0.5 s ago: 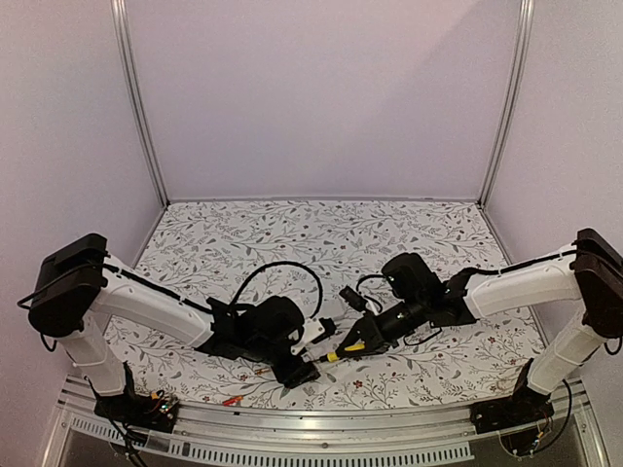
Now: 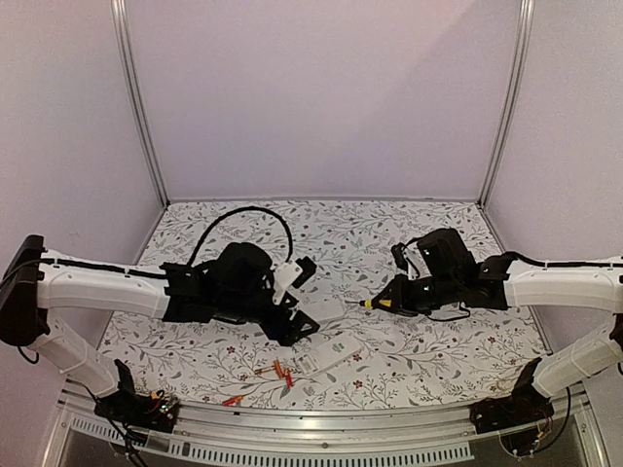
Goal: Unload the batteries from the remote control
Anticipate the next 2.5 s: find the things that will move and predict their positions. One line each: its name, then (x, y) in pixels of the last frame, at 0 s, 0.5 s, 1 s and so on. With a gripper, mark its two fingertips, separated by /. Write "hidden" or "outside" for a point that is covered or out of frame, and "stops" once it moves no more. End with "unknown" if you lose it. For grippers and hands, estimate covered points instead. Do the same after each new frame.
yellow-handled screwdriver: (375, 304) (391, 307) (374, 328) (359, 334) stops
robot's left gripper: (296, 304)/(317, 327) (251, 239)/(280, 241) (246, 235)/(276, 233) (213, 220)/(239, 214) (124, 245)/(151, 231) (119, 248)/(149, 237)
robot's right gripper: (373, 304)/(377, 305) (387, 305)/(392, 306) (379, 300)/(399, 305) (382, 242)/(415, 248) (475, 221)/(503, 236) (489, 232)/(521, 241)

